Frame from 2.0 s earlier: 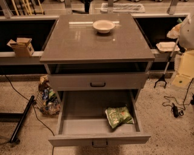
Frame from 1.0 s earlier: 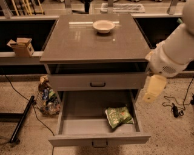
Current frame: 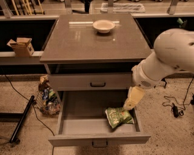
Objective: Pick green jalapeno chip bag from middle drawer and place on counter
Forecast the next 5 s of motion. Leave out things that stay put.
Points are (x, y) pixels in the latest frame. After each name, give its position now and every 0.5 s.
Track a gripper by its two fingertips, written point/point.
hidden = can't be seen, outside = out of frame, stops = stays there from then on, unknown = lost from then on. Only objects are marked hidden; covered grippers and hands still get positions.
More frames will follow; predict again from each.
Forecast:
green jalapeno chip bag: (119, 117) (119, 117) (119, 117) (119, 117) (119, 117) (119, 117) (119, 117) (119, 117) (119, 117) (121, 116) (124, 112)
robot gripper with yellow fingers: (126, 109)/(129, 95) (121, 115)/(124, 101) (115, 121)/(119, 107) (116, 122)/(119, 108) (117, 124)/(119, 109) (119, 125)/(120, 110) (119, 126)/(120, 110) (119, 126)/(119, 111) (119, 123)/(118, 114) (120, 119)/(120, 115) (123, 115)/(122, 111)

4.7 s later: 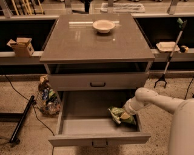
green jalapeno chip bag: (122, 115) (125, 110) (128, 106) (132, 99) (139, 90) (138, 82) (136, 78) (128, 65) (114, 48) (105, 39) (98, 35)
robot gripper with yellow fingers: (121, 118)/(120, 115) (124, 113)/(123, 110) (127, 108)/(126, 104) (132, 103)/(132, 97) (142, 95)/(142, 87) (143, 87)/(143, 78) (141, 83)/(140, 74) (134, 70)/(133, 60) (120, 53)/(118, 42) (112, 44)/(109, 33) (103, 40)/(100, 29)

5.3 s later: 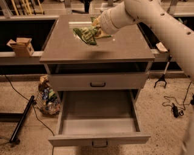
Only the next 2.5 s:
green jalapeno chip bag: (91, 33) (83, 34) (79, 36) (79, 37) (78, 38) (77, 38)
robot gripper with yellow fingers: (95, 37)/(92, 27) (87, 38)/(84, 28) (82, 40)/(80, 30) (86, 44)/(78, 26) (89, 49)/(76, 22) (92, 52)/(75, 19)

